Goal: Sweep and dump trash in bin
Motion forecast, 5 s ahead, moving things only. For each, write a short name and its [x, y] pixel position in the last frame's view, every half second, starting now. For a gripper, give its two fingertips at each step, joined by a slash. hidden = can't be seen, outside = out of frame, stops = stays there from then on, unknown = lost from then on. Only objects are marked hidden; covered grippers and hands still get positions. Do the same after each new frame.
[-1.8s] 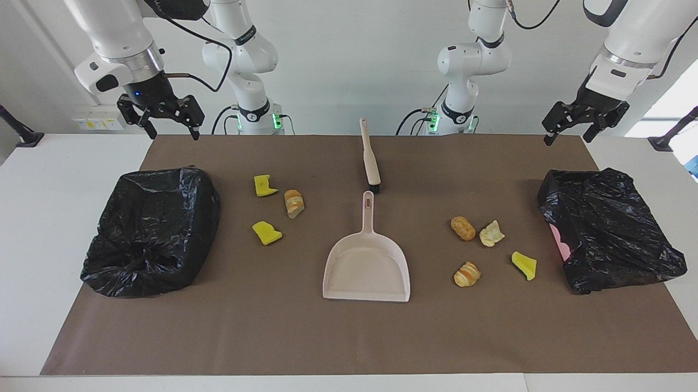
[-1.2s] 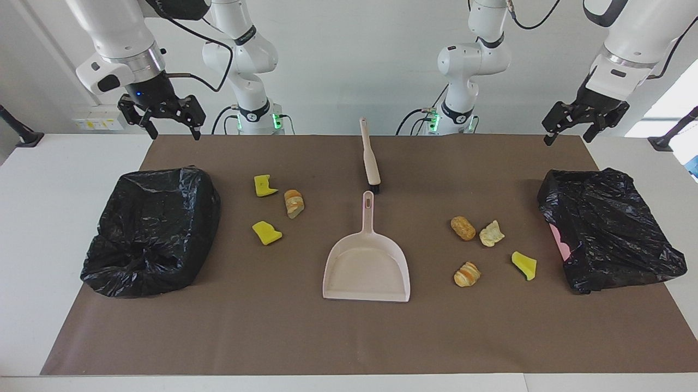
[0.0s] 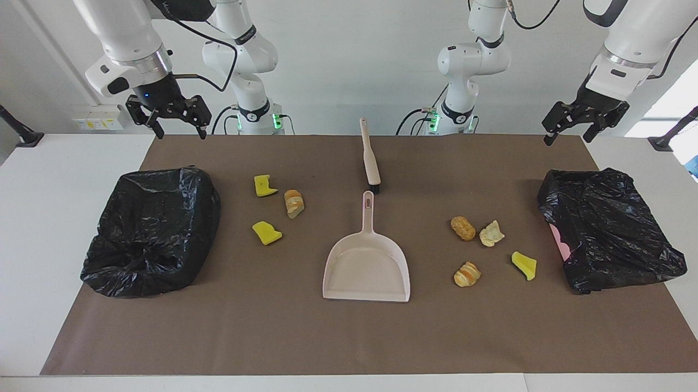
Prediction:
robot's left gripper: [550, 143]/[587, 140] [550, 143]/[587, 140] [550, 143]/[587, 140] [550, 143]/[587, 140] [550, 143]/[587, 140] [550, 143]/[587, 140] [550, 143]/[587, 140] [550, 143]/[587, 140] [550, 143]/[587, 140] [541, 143]/[578, 140] [501, 142]/[537, 143]
robot's right gripper: [163, 136]/[202, 137] [195, 134]/[232, 131] [241, 137]/[275, 132] [286, 139]/[318, 135] [336, 136]/[365, 135] [352, 137]/[378, 138] [349, 150]/[377, 152] [338, 193]/[369, 198] [340, 222]/[370, 227] [349, 222]/[379, 226] [359, 216]/[381, 218]

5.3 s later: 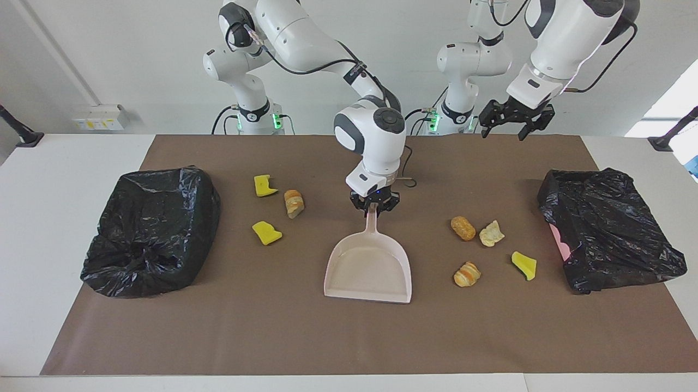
pink dustpan: [369, 261] [369, 261] [360, 260] [352, 252] [350, 239] [348, 228] [344, 224] [339, 223] [336, 222] [344, 218] [346, 214]
beige hand brush with black bristles: hidden hidden [370, 159] [370, 159] [370, 159] [370, 159] [369, 159] [387, 162] [438, 172] [521, 206] [560, 245]
robot's left gripper: [484, 135]/[518, 137] [452, 125]/[483, 128] [437, 126]/[466, 131] [400, 133]/[428, 137] [360, 144]/[385, 145] [353, 139]/[378, 140] [361, 139]/[369, 139] [374, 137]/[381, 137] [424, 143]/[432, 143] [519, 172]/[528, 171] [547, 221]/[557, 220]
robot's right gripper: [366, 216]/[376, 216] [364, 215]/[377, 216] [351, 213]/[361, 213] [323, 206]/[333, 204] [312, 202]/[320, 196] [306, 201]/[312, 193] [300, 203]/[306, 194] [292, 206]/[296, 197] [291, 205]/[295, 197] [300, 212]/[301, 203] [302, 208]/[303, 200]

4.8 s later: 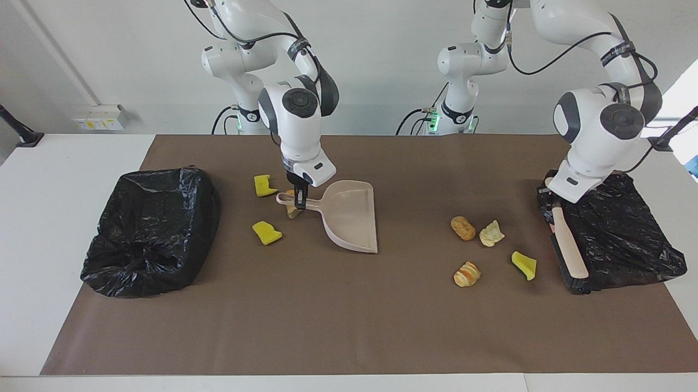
pink dustpan: [345, 215] [348, 213] [350, 213] [354, 212] [356, 213] stops
beige hand brush with black bristles: [566, 242] [548, 253] [514, 234] [470, 223] [426, 216] [398, 209] [435, 183] [421, 180] [392, 190] [439, 208] [498, 246]
brown oval bread roll: [462, 228] [462, 228] [462, 228] [433, 218] [413, 205] [408, 201] [408, 200] [407, 200] [380, 201] stops
pale bread scrap: [492, 233] [492, 233] [488, 231] [449, 226] [405, 218] [376, 215] [373, 216] stops
yellow sponge piece: [525, 265] [525, 265] [499, 250] [457, 241] [410, 233] [378, 230] [375, 232] stops
robot's left gripper: [550, 207]/[560, 206] [537, 226]/[547, 226] [504, 203]/[512, 202] [459, 195]/[467, 195] [416, 189]/[424, 189] [387, 181]/[395, 182] [423, 155]/[430, 153] [407, 155]/[414, 153] [381, 167]/[388, 167] [417, 176]/[425, 177] [492, 212]/[501, 213]
robot's right gripper: [301, 208]/[302, 200] [305, 208]/[305, 199] [307, 208]/[308, 199] [310, 208]/[310, 199] [315, 209]/[315, 201] stops

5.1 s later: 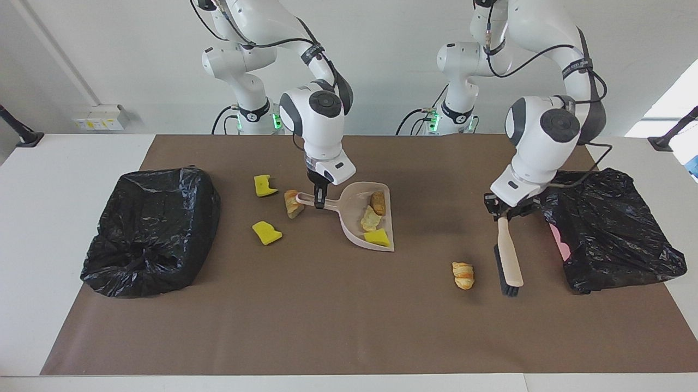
pink dustpan: [360, 215] [361, 215] [361, 215] [360, 215] [354, 215] [337, 215] [308, 207] [273, 191] [218, 179] [159, 181] [129, 189]
beige hand brush with black bristles: [506, 252] [483, 262] [452, 250] [407, 214] [391, 196] [421, 177] [404, 162] [378, 164] stops
brown oval bread roll: [378, 203] [379, 203] [379, 203] [376, 202] [362, 195] [347, 195] [319, 186] [284, 170] [232, 159] [180, 162] [157, 173]
pale bread scrap: [371, 219] [372, 219] [372, 219] [367, 219] [350, 217] [332, 218] [305, 212] [269, 197] [214, 187] [160, 187] [142, 196]
yellow sponge piece: [376, 237] [377, 237] [377, 238] [374, 238] [358, 234] [340, 236] [313, 230] [281, 215] [226, 203] [168, 206] [149, 216]
striped croissant piece: [462, 275] [459, 272] [437, 257] [393, 226] [364, 214] [348, 215] [321, 208] [287, 193] [235, 182] [183, 184] [163, 195]
robot's left gripper: [497, 220]/[507, 221] [498, 242]/[507, 244] [453, 223]/[462, 225] [406, 183]/[413, 185] [388, 172]/[395, 174] [420, 149]/[428, 149] [394, 135]/[401, 135] [369, 142]/[376, 142] [368, 140]/[375, 139] [367, 142]/[377, 141] [386, 165]/[411, 161]
robot's right gripper: [320, 208]/[320, 200] [321, 206]/[322, 199] [320, 207]/[322, 199] [320, 207]/[321, 199] [318, 206]/[319, 198] [299, 209]/[300, 200] [262, 204]/[263, 194] [223, 194]/[223, 184] [160, 182]/[162, 173] [80, 175]/[84, 165] [47, 183]/[49, 173]

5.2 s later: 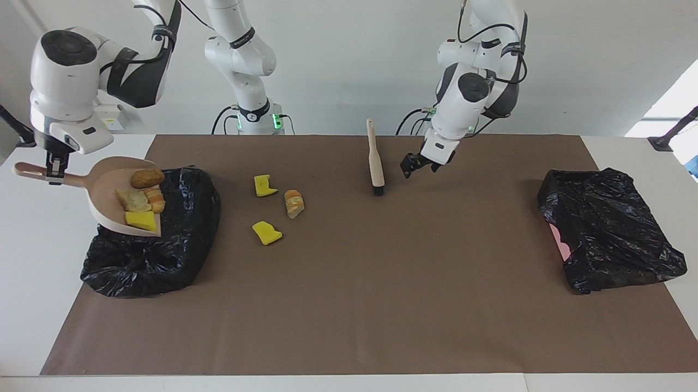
pink dustpan: [116, 193] [114, 191] [84, 186] [90, 179] [150, 193] [214, 217] [273, 237] [319, 248] [349, 254] [361, 258] [361, 259]
brown oval bread roll: [147, 177] [167, 183] [156, 195] [156, 196] hidden [156, 196] stops
pale bread scrap: [134, 200] [179, 200] [183, 200] [183, 200] hidden hidden [183, 200] stops
robot's left gripper: [410, 178]/[435, 172] [466, 186]/[491, 180] [515, 176]/[543, 173] [540, 147]/[574, 143] [546, 138]/[581, 134] [545, 138]/[580, 134] [537, 139]/[572, 136] [535, 140]/[570, 138] [535, 140]/[570, 138] [534, 141]/[569, 138] [543, 149]/[578, 147]
robot's right gripper: [55, 183]/[57, 172] [60, 179]/[61, 168] [21, 170]/[22, 160] [28, 162]/[29, 152] [90, 179]/[92, 170] [162, 199]/[166, 191] [228, 210]/[234, 202] [287, 210]/[296, 205] [337, 206]/[347, 204] [353, 215]/[370, 215] [332, 194]/[364, 195]

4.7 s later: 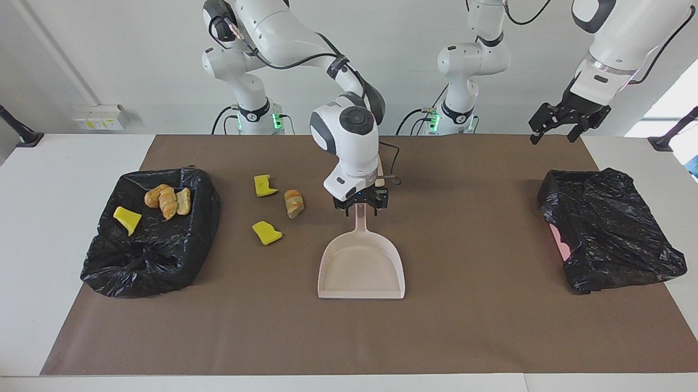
pink dustpan: [361, 259] [361, 259] [361, 259] [361, 259] [361, 259] [361, 259] [361, 259] [362, 259] [376, 259] [386, 256] [386, 256]
beige hand brush with black bristles: [375, 161] [375, 161] [375, 161] [375, 161] [375, 161] [375, 161] hidden [360, 152] [320, 149] [289, 153] [268, 147]
robot's left gripper: [537, 142]/[572, 140] [544, 156]/[579, 153] [533, 185]/[569, 183] [470, 201]/[506, 202] [396, 216]/[430, 217] [361, 220]/[392, 222] [348, 217]/[377, 218] [360, 215]/[368, 215] [378, 213]/[382, 213] [389, 209]/[399, 210] [383, 209]/[410, 210]
robot's right gripper: [347, 214]/[373, 214] [335, 179]/[367, 179] [346, 146]/[375, 148] [360, 140]/[386, 142] [361, 140]/[386, 142] [364, 141]/[382, 141] [369, 141]/[376, 141] [358, 131]/[365, 131] [328, 123]/[335, 125] [307, 127]/[313, 132] [286, 125]/[291, 129]

